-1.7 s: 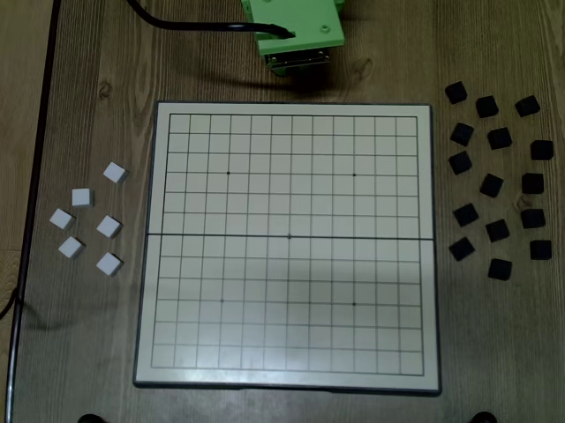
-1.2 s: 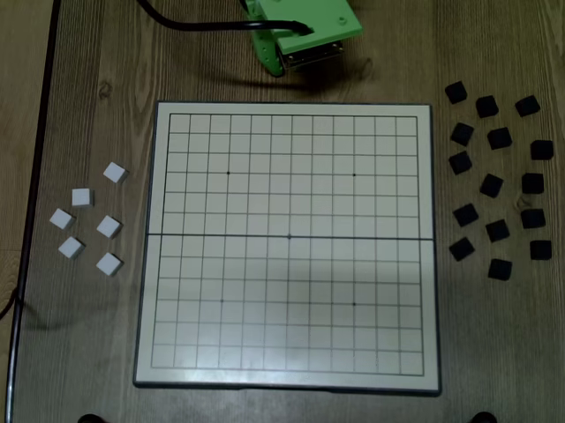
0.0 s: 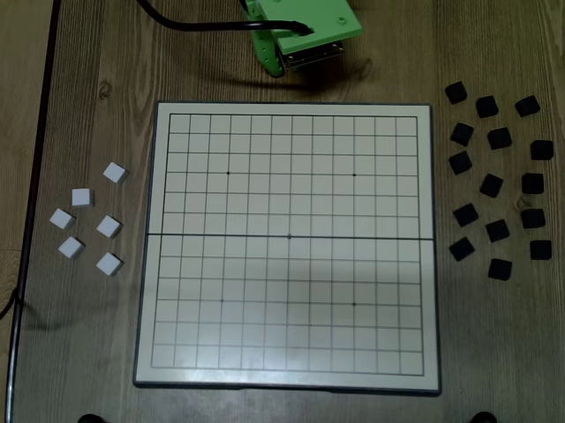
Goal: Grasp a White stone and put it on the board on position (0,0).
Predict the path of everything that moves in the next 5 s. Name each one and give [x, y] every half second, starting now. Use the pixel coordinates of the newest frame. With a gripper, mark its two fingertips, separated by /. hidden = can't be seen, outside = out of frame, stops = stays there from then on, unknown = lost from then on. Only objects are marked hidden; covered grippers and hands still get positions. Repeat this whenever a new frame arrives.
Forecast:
gripper: [275, 42]/[277, 41] [273, 42]/[274, 41] [258, 26]/[259, 25] [213, 46]/[215, 45] [141, 92]/[142, 92] [106, 121]/[108, 121] [94, 155]/[96, 154] [76, 129]/[77, 129] [73, 102]/[74, 102] [90, 136]/[91, 136] [93, 158]/[93, 158]

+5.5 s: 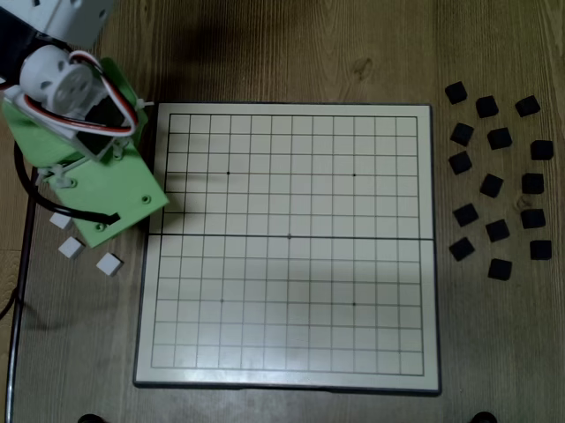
gripper: [103, 168]/[105, 167] [97, 174]/[105, 169] [103, 178]/[114, 172] [102, 188]/[112, 182] [100, 180]/[110, 173] [106, 176]/[118, 169] [115, 175]/[127, 165] [110, 174]/[122, 163] [110, 177]/[120, 168] [108, 178]/[109, 177] [104, 177]/[105, 176]

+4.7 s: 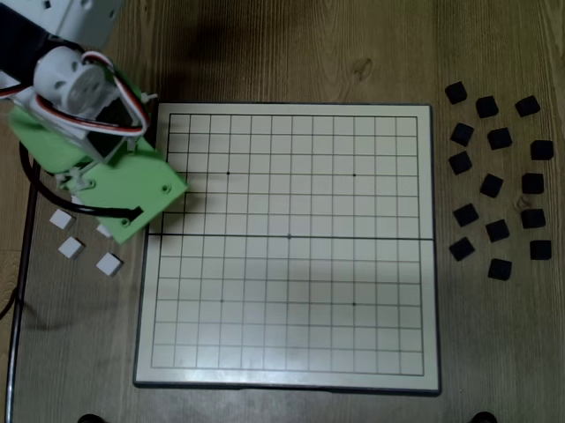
gripper: [105, 176]/[107, 175] [103, 182]/[111, 178] [106, 178]/[108, 177] [110, 152]/[112, 152] [117, 123]/[119, 124] [207, 99]/[208, 100] [266, 152]/[268, 153] [288, 194]/[290, 194] [289, 221]/[291, 221] [289, 231]/[291, 231] [279, 245]/[280, 245]

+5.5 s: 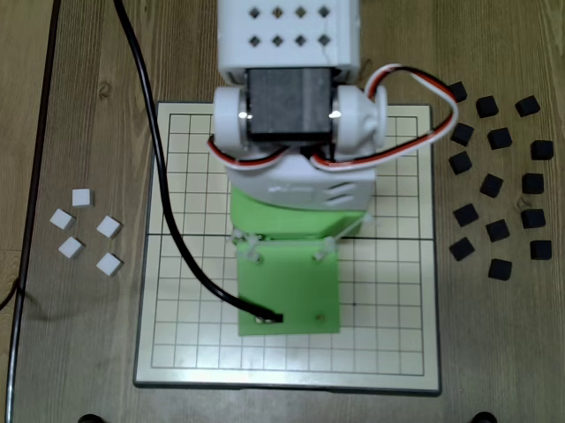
gripper: [279, 245]/[281, 245] [273, 243]/[275, 243] [272, 242]/[273, 242] [272, 242]/[274, 242] [272, 244]/[275, 244] [274, 245]/[285, 245] [273, 230]/[286, 230] [273, 222]/[288, 222] [272, 222]/[277, 221] [268, 194]/[270, 194] [259, 86]/[260, 86]

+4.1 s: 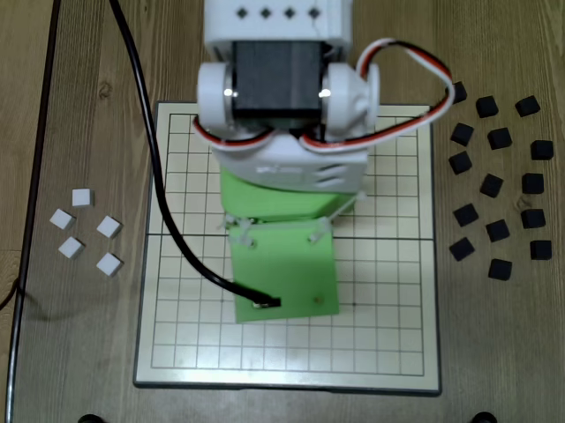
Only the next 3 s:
gripper: [272, 222]/[275, 222] [262, 170]/[263, 170] [258, 71]/[259, 71] [265, 50]/[266, 50] [276, 48]/[277, 48] [278, 45]/[279, 45] [282, 42]/[283, 42]

